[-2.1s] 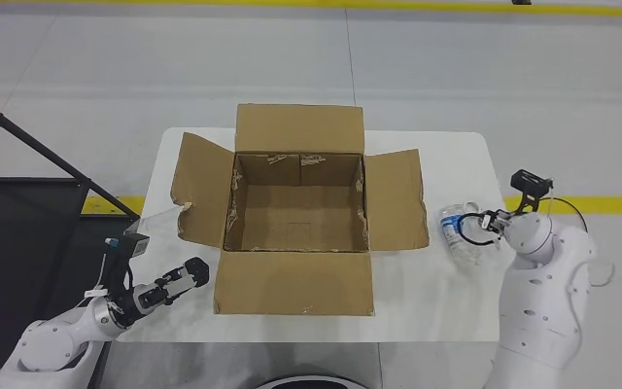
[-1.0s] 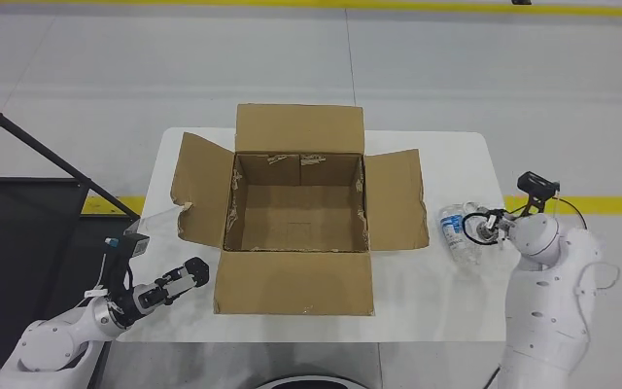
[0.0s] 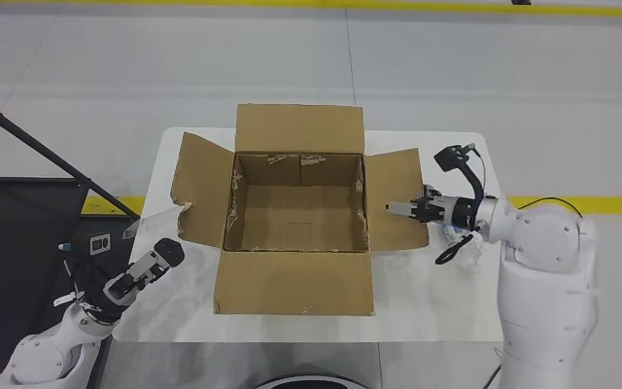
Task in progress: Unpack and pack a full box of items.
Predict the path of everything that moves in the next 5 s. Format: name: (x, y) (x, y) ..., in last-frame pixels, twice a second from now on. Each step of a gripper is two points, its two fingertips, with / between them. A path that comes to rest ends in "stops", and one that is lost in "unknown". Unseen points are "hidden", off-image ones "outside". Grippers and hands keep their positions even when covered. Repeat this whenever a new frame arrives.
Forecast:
round metal flange: hidden hidden (488, 230) (488, 230) (488, 230) (488, 230) (488, 230) (487, 230) (487, 228) (471, 214) (444, 194)
robot's right gripper: (386, 207)/(416, 194) (371, 207)/(403, 192) (405, 192)/(445, 185) (399, 189)/(443, 185) (471, 191)/(529, 210) (481, 217)/(532, 235) (480, 221)/(512, 232) (478, 222)/(503, 230) (484, 225)/(495, 229) (491, 188)/(502, 192) (455, 149)/(463, 149)

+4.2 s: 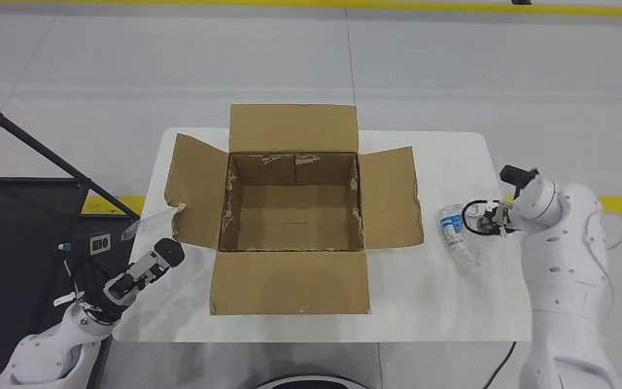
round metal flange: (487, 226) (460, 206) (433, 187) (403, 175) (360, 192) (316, 209) (306, 216) stops
robot's left gripper: (178, 244)/(149, 257) (178, 244)/(149, 257) (178, 244)/(149, 257) (178, 242)/(150, 254) (164, 244)/(133, 257) (160, 247)/(126, 260) (161, 245)/(127, 258) (163, 245)/(131, 258) (166, 243)/(135, 256) (170, 242)/(142, 255) (175, 243)/(151, 256)
robot's right gripper: (485, 219)/(496, 223) (485, 161)/(495, 165) (441, 156)/(447, 152) (394, 171)/(398, 164) (310, 186)/(318, 178) (300, 204)/(308, 196) (300, 214)/(310, 204) (289, 215)/(308, 195) (324, 204)/(370, 166) (450, 172)/(514, 171) (466, 193)/(525, 200)

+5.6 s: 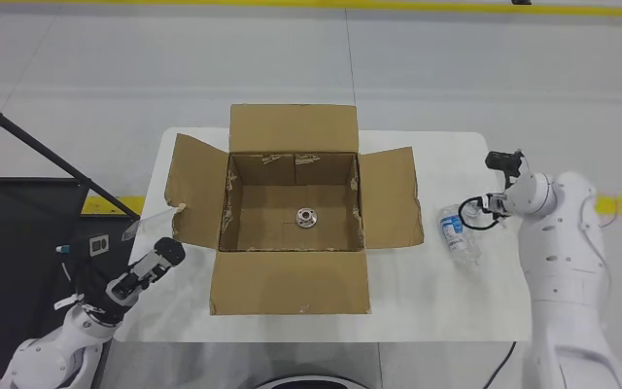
silver metal ring: (470, 209) (470, 209) (470, 209) (481, 195) (471, 150) (445, 147) (360, 168) (315, 189) hidden hidden (329, 211)
robot's right gripper: (471, 204)/(498, 208) (470, 206)/(491, 209) (470, 209)/(483, 211) (482, 201)/(483, 201) (477, 148)/(478, 148) (446, 137)/(446, 136) (364, 160)/(365, 160) (313, 180)/(313, 180) (328, 202)/(328, 201) (324, 212)/(336, 196) (307, 215)/(331, 184)

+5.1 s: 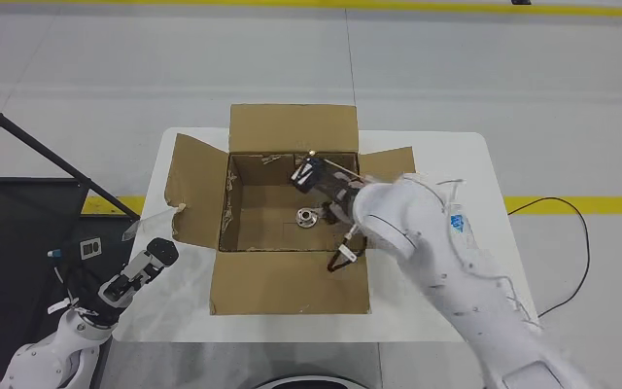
bagged plastic bottle with blue label: (460, 236) (460, 236) (460, 236) (460, 236) (459, 225) (447, 209) (389, 192) (330, 174) (290, 188) (278, 202) (278, 202)
robot's left gripper: (171, 243)/(143, 255) (171, 243)/(143, 255) (171, 243)/(143, 255) (171, 243)/(143, 255) (171, 243)/(143, 255) (171, 243)/(143, 255) (171, 243)/(143, 255) (171, 243)/(143, 255) (171, 243)/(143, 255) (171, 243)/(143, 255) (183, 232)/(163, 248)
robot's right gripper: (313, 215)/(343, 178) (427, 199)/(489, 176) (443, 229)/(495, 220) (434, 238)/(482, 229) (442, 239)/(465, 234) (446, 206)/(470, 201) (431, 139)/(454, 132) (329, 149)/(353, 130) (288, 190)/(289, 190) (284, 193)/(284, 192) (282, 204)/(320, 158)

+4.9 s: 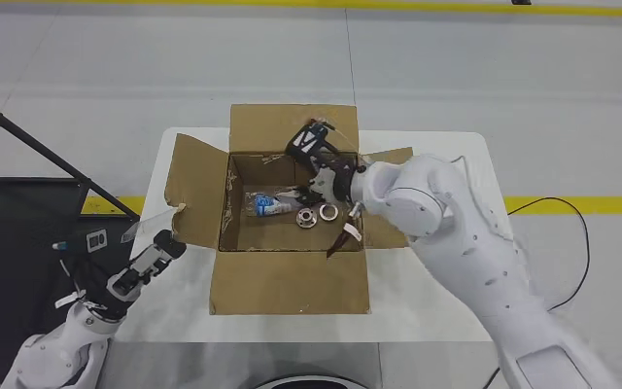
robot's left gripper: (178, 235)/(154, 250) (204, 229)/(190, 247) (230, 228)/(225, 239) (242, 228)/(243, 233) (246, 230)/(249, 233) (244, 230)/(245, 233) (243, 225)/(245, 224) (210, 234)/(194, 242) (216, 291)/(204, 297) (229, 301)/(202, 309) (223, 291)/(179, 300)
robot's right gripper: (276, 201)/(308, 161) (339, 199)/(381, 158) (358, 189)/(398, 157) (420, 166)/(442, 168) (398, 185)/(415, 185) (363, 197)/(376, 178) (312, 209)/(335, 183) (301, 221)/(326, 189) (299, 218)/(325, 184) (309, 184)/(332, 165) (321, 173)/(337, 161)

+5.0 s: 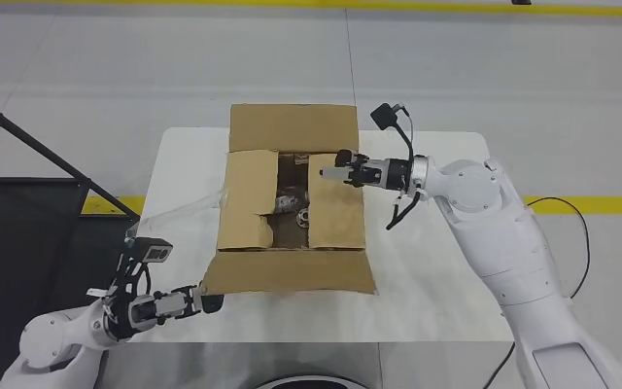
cardboard box: (292, 202) (292, 195) (293, 189) (293, 186) (292, 202) (292, 209) stops
robot's left gripper: (223, 291)/(179, 300) (226, 248)/(185, 247) (231, 220)/(199, 206) (232, 211)/(207, 193) (235, 210)/(215, 192) (243, 210)/(234, 194) (242, 209)/(235, 196) (206, 205)/(195, 200) (187, 211)/(171, 209) (193, 230)/(171, 213) (194, 218)/(167, 189)
robot's right gripper: (321, 173)/(337, 161) (341, 112)/(364, 124) (343, 107)/(367, 127) (342, 108)/(354, 125) (351, 125)/(348, 135) (341, 160)/(338, 170) (335, 177)/(336, 189) (336, 180)/(336, 194) stops

